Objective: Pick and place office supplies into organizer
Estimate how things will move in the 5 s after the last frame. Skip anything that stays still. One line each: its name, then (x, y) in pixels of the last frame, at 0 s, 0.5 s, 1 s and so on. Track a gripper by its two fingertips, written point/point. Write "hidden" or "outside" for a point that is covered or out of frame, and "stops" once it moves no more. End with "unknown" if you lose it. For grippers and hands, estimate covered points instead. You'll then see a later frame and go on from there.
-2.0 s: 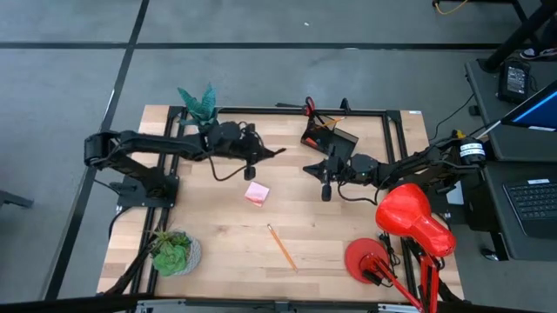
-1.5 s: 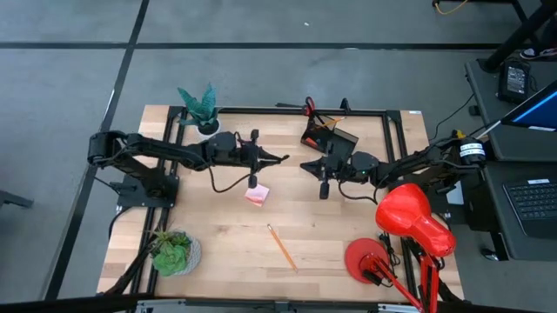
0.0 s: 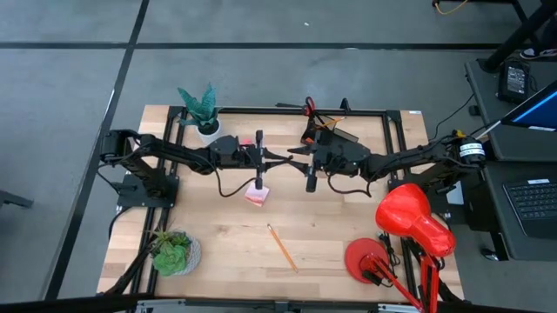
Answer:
black pen: (287, 160) (288, 160) (288, 160) (298, 149) (310, 135) (319, 124) stops
robot's left gripper: (287, 160)/(287, 161) (287, 162)/(287, 163) (287, 158)/(287, 164) (276, 156)/(276, 161) (271, 154)/(271, 154) (258, 146)/(258, 146) (253, 147)/(253, 147) (253, 147)/(253, 147) (253, 147)/(253, 147) (253, 147)/(253, 147) (253, 152)/(253, 152)
robot's right gripper: (286, 160)/(288, 151) (286, 160)/(286, 157) (286, 162)/(286, 159) (287, 154)/(287, 151) (295, 135)/(296, 133) (313, 118)/(314, 116) (325, 111)/(327, 109) (321, 114)/(322, 113) (320, 117)/(322, 115) (319, 119)/(324, 115) (314, 118)/(318, 114)

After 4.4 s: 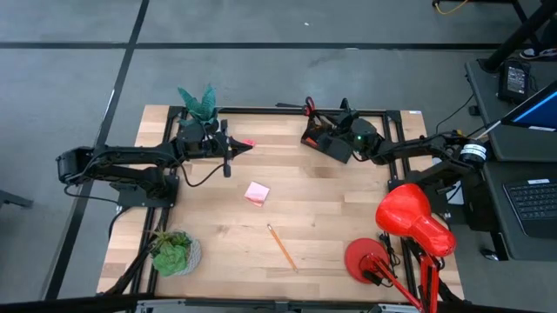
robot's left gripper: (253, 147)/(253, 148) (253, 149)/(253, 149) (253, 155)/(253, 155) (254, 162)/(254, 162) (254, 173)/(254, 173) (251, 184)/(251, 184) (243, 185)/(243, 185) stops
robot's right gripper: (319, 119)/(324, 115) (315, 115)/(320, 111) (305, 134)/(309, 128) (293, 163)/(295, 156) (291, 200)/(293, 193) (282, 232)/(285, 225) (275, 245)/(278, 238) (276, 247)/(278, 244) (274, 245)/(277, 241) (273, 242)/(279, 235) (281, 240)/(286, 233)

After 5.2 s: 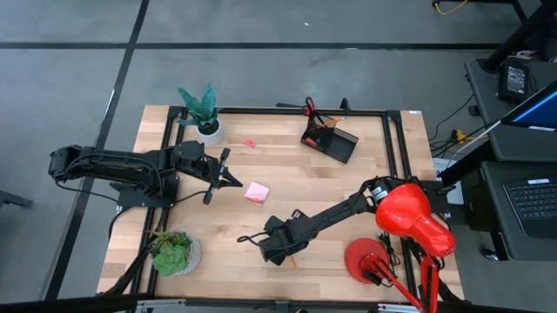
orange pencil: (282, 248) (286, 244) (289, 241) (290, 240) (290, 239) stops

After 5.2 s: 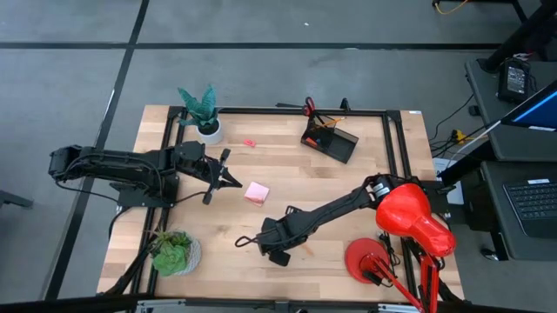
orange pencil: (295, 237) (300, 231) stops
robot's right gripper: (283, 237)/(283, 237) (290, 235)/(290, 233) (296, 229)/(298, 222) (294, 220)/(299, 210) (296, 225)/(301, 218) (298, 231)/(303, 225) (296, 231)/(302, 224) (296, 231)/(301, 224) (300, 228)/(304, 222) (301, 227)/(305, 220) (298, 227)/(301, 223)

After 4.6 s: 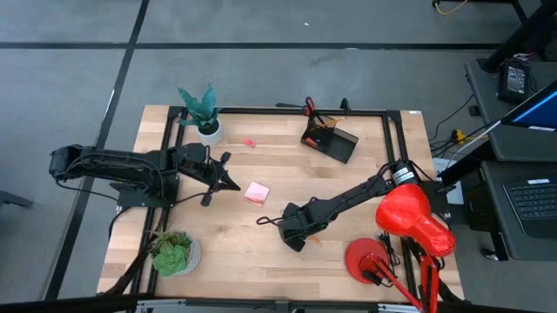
orange pencil: (302, 229) (301, 228) (301, 227) (300, 226) (299, 225) (299, 225) (299, 225) (299, 225) (297, 226) (294, 222) (293, 212)
robot's right gripper: (300, 227)/(305, 220) (298, 227)/(300, 223) (299, 228)/(302, 224) (298, 228)/(301, 223) (299, 225)/(300, 224) (299, 225)/(300, 224) (299, 225)/(300, 224) (299, 225)/(300, 224) (295, 224)/(295, 224) (293, 221)/(294, 220) (293, 211)/(293, 210)

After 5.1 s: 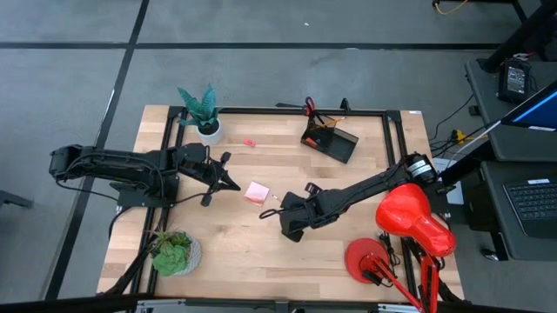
orange pencil: (292, 210) hidden (299, 214) (302, 214) stops

